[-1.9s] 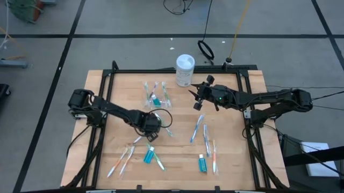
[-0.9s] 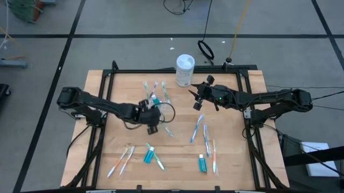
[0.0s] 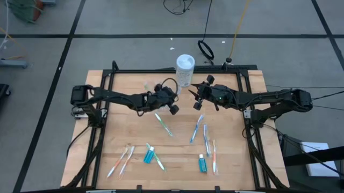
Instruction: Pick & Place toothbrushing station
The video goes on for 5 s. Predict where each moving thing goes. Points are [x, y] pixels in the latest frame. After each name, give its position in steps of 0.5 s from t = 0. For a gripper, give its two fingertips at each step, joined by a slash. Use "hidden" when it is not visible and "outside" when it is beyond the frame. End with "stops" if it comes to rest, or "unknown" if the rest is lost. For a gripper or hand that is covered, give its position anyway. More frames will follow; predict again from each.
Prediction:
robot's left gripper: [176, 94]/[177, 95] [171, 98]/[171, 99] [168, 101]/[169, 102] [156, 97]/[159, 102] [139, 115]/[142, 120] [137, 126]/[140, 131] [129, 142]/[132, 147] [122, 149]/[125, 155] [120, 153]/[123, 158] [119, 146]/[120, 148] [131, 129]/[131, 129]

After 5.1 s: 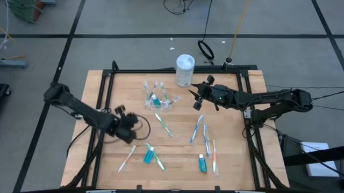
orange toothbrush: hidden hidden [148, 91] [149, 91] [149, 95] [150, 97] stops
robot's left gripper: [135, 120]/[135, 120] [134, 85]/[135, 85] [150, 85]/[150, 85] [149, 85]/[150, 85] [147, 90]/[149, 91] [150, 97]/[153, 100] [148, 95]/[151, 97] [159, 115]/[160, 118] [168, 125]/[168, 128] [160, 137]/[162, 140] [151, 149]/[154, 151]
robot's right gripper: [189, 89]/[191, 85] [189, 89]/[191, 84] [191, 84]/[193, 80] [192, 86]/[195, 82] [192, 90]/[195, 86] [189, 96]/[191, 92] [190, 98]/[191, 94] [189, 97]/[190, 92] [186, 89]/[188, 83] [186, 87]/[188, 82] [187, 90]/[188, 87]

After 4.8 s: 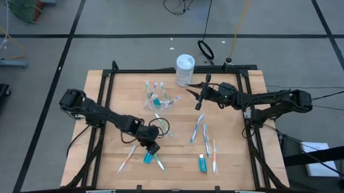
blue mouthwash bottle: [149, 155] [148, 155] [148, 156] [149, 156] [148, 156] [147, 154] [148, 147] [152, 143] hidden [160, 95] [156, 99]
green toothbrush: [156, 157] [152, 153] [152, 152] [153, 152] [154, 151] [156, 150] [158, 149] stops
robot's left gripper: [153, 148]/[155, 150] [148, 149]/[151, 151] [146, 147]/[149, 149] [142, 148]/[146, 148] [147, 149]/[151, 149] [149, 147]/[151, 149] [153, 143]/[154, 146] [160, 134]/[161, 137] [165, 95]/[166, 99] [167, 91]/[169, 95] [153, 90]/[157, 91]
robot's right gripper: [186, 88]/[188, 85] [187, 92]/[188, 89] [187, 92]/[188, 89] [187, 92]/[188, 89] [187, 92]/[188, 89] [186, 96]/[187, 92] stops

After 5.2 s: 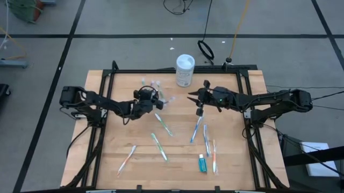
blue toothbrush: [197, 128] [197, 128] [197, 128] [197, 128] [197, 128] [197, 128] [197, 128] [197, 128] [197, 128] [189, 120] [182, 112]
robot's left gripper: [155, 91]/[158, 92] [158, 94]/[161, 96] [158, 98]/[161, 101] [159, 94]/[163, 98] [157, 90]/[161, 95] [154, 90]/[158, 95] [153, 88]/[157, 93] [152, 84]/[157, 89] [151, 80]/[156, 84] stops
robot's right gripper: [187, 97]/[188, 93] [187, 96]/[188, 93] [187, 96]/[188, 92] [187, 96]/[188, 92] [187, 96]/[188, 93] [188, 99]/[189, 94] [197, 108]/[200, 103] [202, 116]/[204, 112] [201, 116]/[203, 113] [195, 115]/[196, 114] [188, 108]/[188, 108]

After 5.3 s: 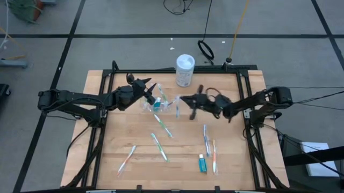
orange and white toothbrush: [126, 160] [126, 160] [126, 160] [126, 160] [126, 160] [126, 160] [126, 160] [126, 160] [126, 160] [126, 160] [132, 138]
blue toothbrush: [177, 107] [160, 95] [160, 96] [161, 96] [161, 97] [162, 97] stops
robot's left gripper: [152, 78]/[156, 83] [152, 78]/[156, 83] [151, 80]/[155, 85] [151, 82]/[155, 86] [151, 82]/[155, 87] [150, 82]/[155, 87] [151, 85]/[155, 90] [152, 98]/[155, 103] [132, 136]/[136, 140] [129, 150]/[133, 154] [133, 149]/[134, 150]
robot's right gripper: [180, 98]/[180, 98] [160, 87]/[160, 87] [162, 82]/[162, 82] [163, 82]/[163, 82] [162, 94]/[162, 94] [163, 94]/[164, 91] [166, 98]/[167, 92] [179, 101]/[180, 95] [186, 106]/[187, 101] [186, 104]/[186, 99] [185, 104]/[185, 98]

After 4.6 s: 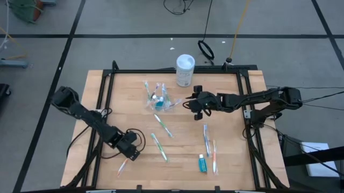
orange and white toothbrush: [126, 160] [133, 133] [140, 106] [147, 94] stops
robot's left gripper: [129, 151]/[133, 155] [137, 146]/[138, 146] [143, 97]/[143, 97] [150, 85]/[150, 86] [148, 94]/[150, 94] [149, 94]/[152, 97] [146, 93]/[150, 97] [155, 111]/[157, 114] [156, 100]/[156, 101] [150, 94]/[150, 94] [145, 92]/[145, 93]

